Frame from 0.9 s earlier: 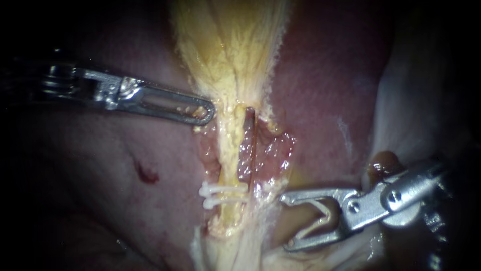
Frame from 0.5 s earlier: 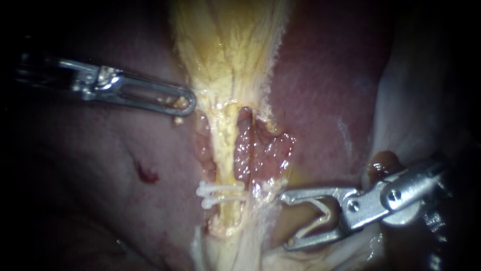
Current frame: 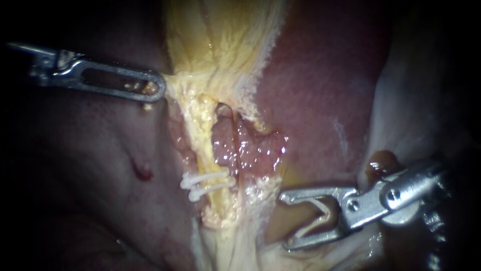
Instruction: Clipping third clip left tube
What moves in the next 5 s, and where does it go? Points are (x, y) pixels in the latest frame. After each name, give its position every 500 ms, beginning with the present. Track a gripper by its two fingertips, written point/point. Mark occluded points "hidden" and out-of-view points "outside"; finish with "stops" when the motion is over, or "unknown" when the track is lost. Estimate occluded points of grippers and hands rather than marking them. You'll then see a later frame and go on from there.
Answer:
white surgical clip: (310, 217) (281, 193) (253, 169) (244, 159) (237, 159) (217, 165) (201, 168) (195, 168) (197, 166) stops
right gripper: (280, 196)/(284, 246) (253, 174)/(254, 223) (227, 153)/(224, 200) (221, 144)/(218, 187) (213, 144)/(211, 185) (193, 148)/(190, 189) (172, 154)/(176, 195) (164, 158)/(173, 198) (165, 154)/(174, 193) (167, 151)/(175, 187) (168, 160)/(172, 182)

